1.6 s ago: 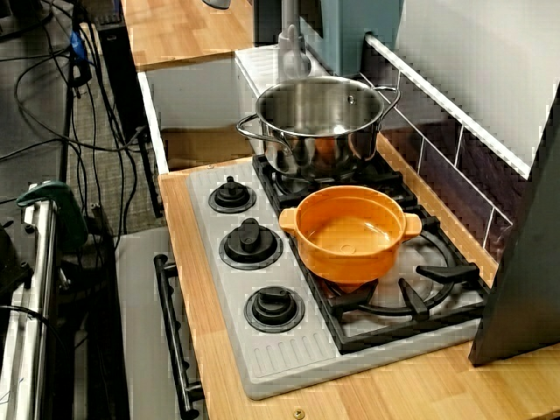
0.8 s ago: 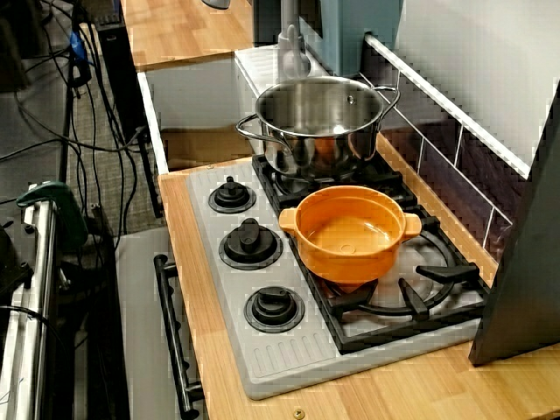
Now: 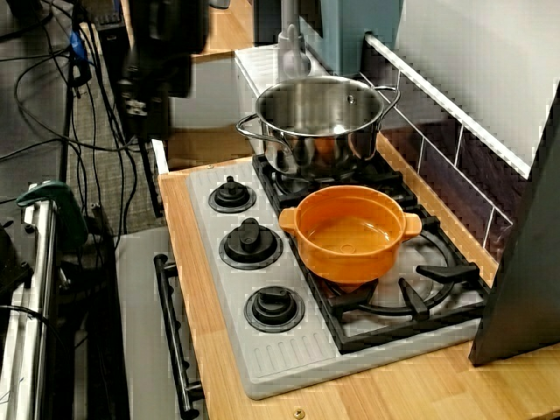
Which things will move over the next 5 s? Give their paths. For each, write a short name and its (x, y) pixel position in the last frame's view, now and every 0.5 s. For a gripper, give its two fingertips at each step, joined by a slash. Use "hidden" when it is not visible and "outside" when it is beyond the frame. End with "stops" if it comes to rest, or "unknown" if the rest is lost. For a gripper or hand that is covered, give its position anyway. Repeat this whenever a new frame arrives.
orange two-handled pot: (350, 234) (350, 234) (350, 234) (350, 234) (350, 234) (350, 234) (350, 234) (348, 233) (337, 230) (318, 233) (312, 235)
black robot gripper: (149, 140)/(178, 97) (206, 144)/(230, 104) (264, 148)/(282, 111) (273, 138)/(272, 102) (289, 152)/(276, 116) (306, 172)/(292, 137) (329, 197)/(313, 161) (338, 215)/(325, 178) (305, 220)/(297, 186) (305, 205)/(302, 194) (303, 204)/(301, 197)

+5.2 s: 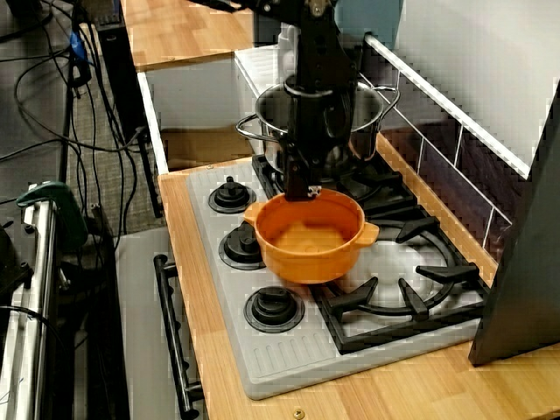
orange two-handled pot: (310, 235) (318, 178) (326, 136) (340, 148) (351, 195) (353, 226) (352, 230) stops
black robot gripper: (300, 200)/(298, 193) (307, 143)/(305, 136) (316, 100)/(314, 93) (328, 107)/(327, 100) (340, 155)/(338, 148) (346, 184)/(344, 177) (346, 182)/(339, 164) (346, 169)/(335, 141) (349, 111)/(339, 85) (348, 55)/(341, 30) (345, 105)/(340, 75)

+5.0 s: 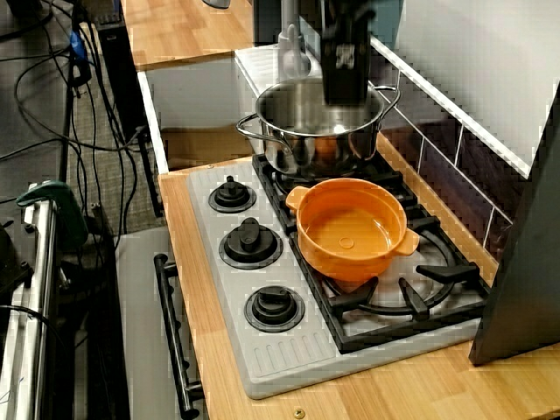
black robot gripper: (345, 105)/(340, 75) (325, 209)/(328, 170) (309, 254)/(318, 213) (310, 206)/(321, 165) (300, 131)/(323, 90) (307, 158)/(354, 133) (301, 243)/(349, 206) (289, 246)/(334, 208) (284, 255)/(325, 216) (290, 270)/(325, 233) (300, 262)/(318, 243)

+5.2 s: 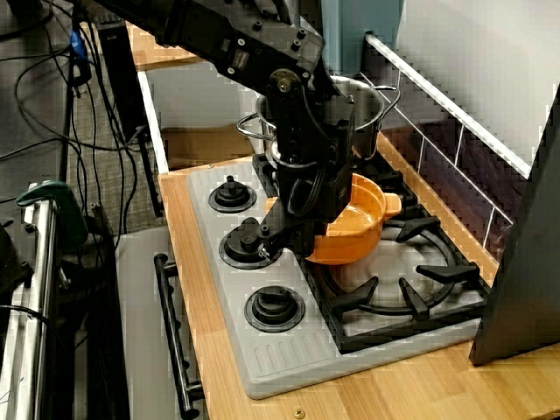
orange two-handled pot: (333, 218) (315, 178) (304, 105) (305, 93) (336, 172) (364, 210) (385, 234) (381, 239) stops
black robot gripper: (304, 256)/(312, 247) (280, 208)/(289, 200) (265, 135)/(276, 126) (266, 119)/(276, 111) (302, 200)/(312, 192) (319, 236)/(329, 229) (324, 253)/(339, 245) (308, 251)/(347, 236) (288, 241)/(348, 220) (282, 240)/(340, 215) (283, 248)/(336, 219)

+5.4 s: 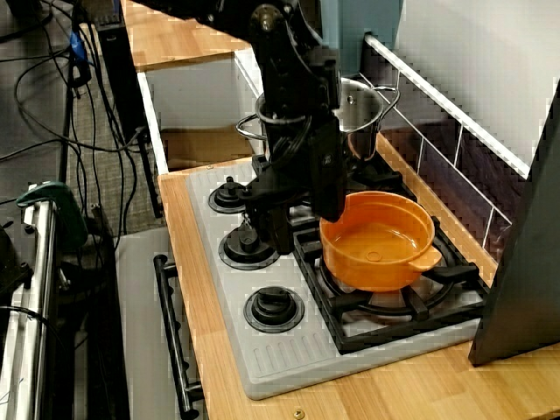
orange two-handled pot: (378, 241) (382, 251) (384, 257) (388, 257) (392, 258) (393, 258) (392, 259) (390, 259) (380, 241) (360, 193) (340, 145)
black robot gripper: (283, 255)/(333, 221) (296, 272)/(342, 239) (303, 283)/(348, 251) (318, 270)/(364, 238) (339, 256)/(385, 224) (340, 270)/(386, 238) (340, 286)/(376, 258) (343, 300)/(364, 278) (336, 289)/(349, 272) (317, 241)/(328, 227) (297, 193)/(308, 182)

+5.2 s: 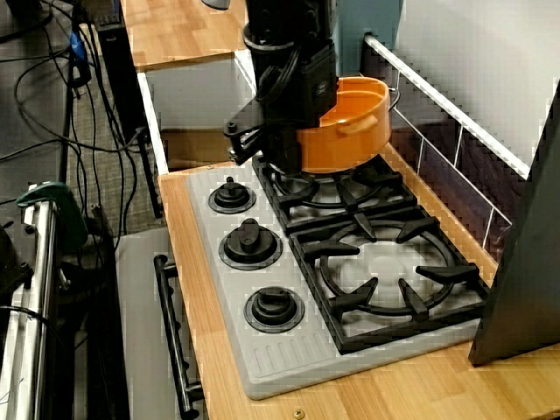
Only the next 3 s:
orange two-handled pot: (332, 126) (340, 151) (349, 177) (358, 202) (353, 217) (344, 229) (339, 236)
black robot gripper: (290, 174)/(299, 165) (298, 198)/(307, 189) (305, 223)/(316, 213) (313, 247)/(324, 238) (301, 249)/(323, 232) (283, 244)/(320, 218) (272, 241)/(318, 210)

